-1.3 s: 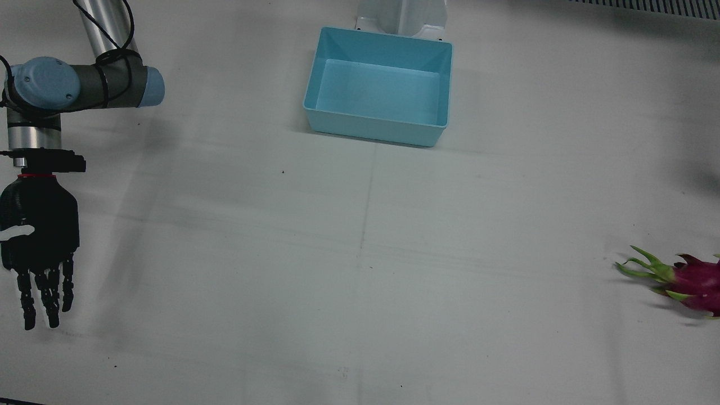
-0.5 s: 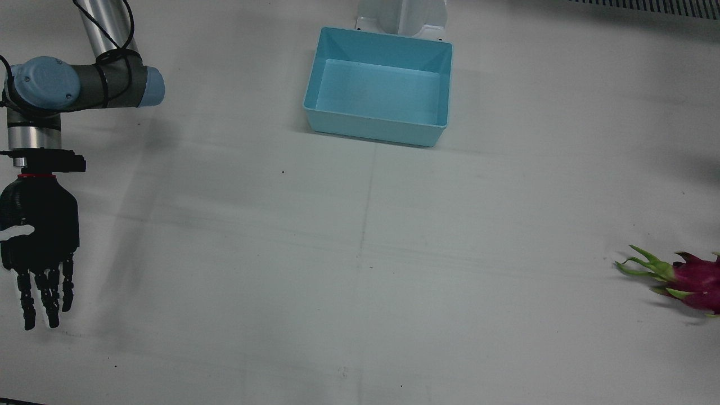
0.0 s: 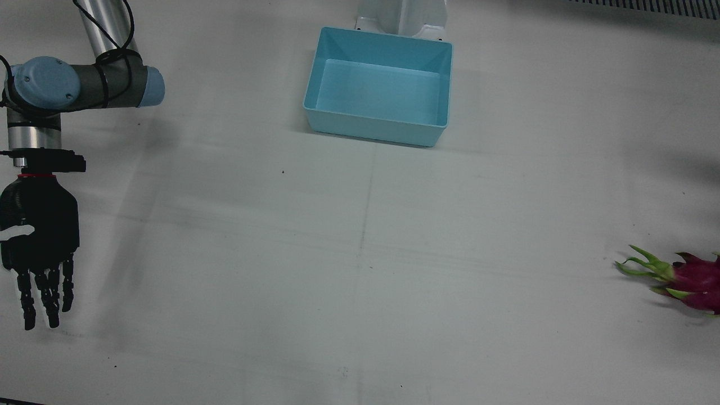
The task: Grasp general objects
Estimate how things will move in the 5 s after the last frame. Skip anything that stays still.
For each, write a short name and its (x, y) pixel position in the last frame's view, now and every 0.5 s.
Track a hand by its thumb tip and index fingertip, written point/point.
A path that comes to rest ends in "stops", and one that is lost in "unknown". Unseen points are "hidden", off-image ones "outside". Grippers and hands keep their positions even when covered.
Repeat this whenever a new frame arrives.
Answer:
right white robot hand: outside outside outside outside outside (698, 193)/(703, 303) (686, 205)/(692, 312) (677, 217)/(684, 319) (677, 230)/(685, 323) (677, 242)/(686, 328) (689, 251)/(683, 315)

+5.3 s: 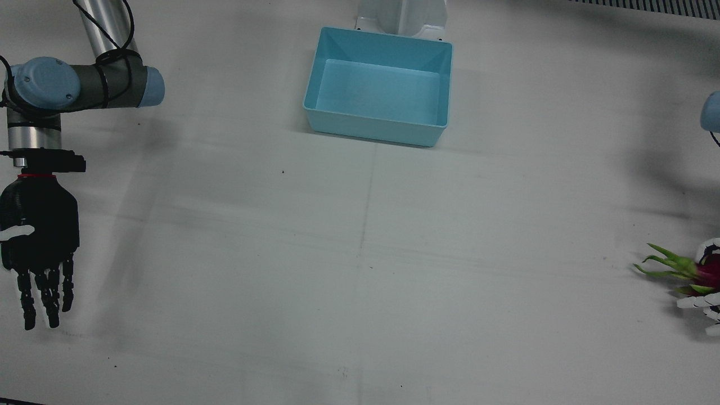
pink dragon fruit: (705, 276) hidden hidden hidden (718, 168) (710, 122) (700, 78) (639, 57) (578, 35) (523, 20) (479, 13)
right white robot hand: (699, 256)/(679, 304) outside outside outside outside outside outside outside outside (524, 8)/(514, 43) (476, 6)/(464, 30)

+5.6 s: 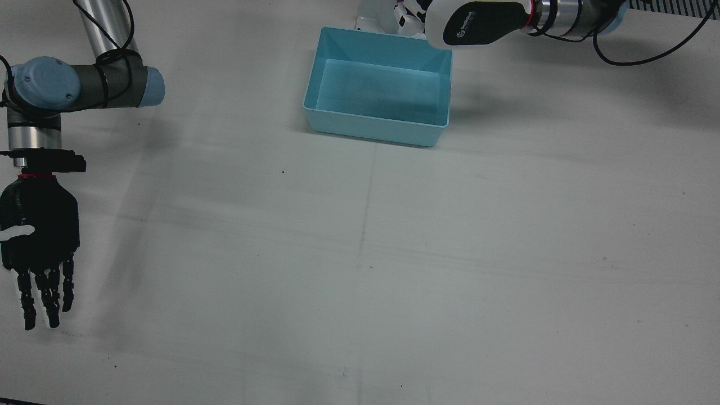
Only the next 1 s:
pink dragon fruit: (422, 3) (411, 55) (402, 99)
right white robot hand: (414, 3)/(399, 15) (396, 3)/(374, 13) (380, 2)/(352, 11)

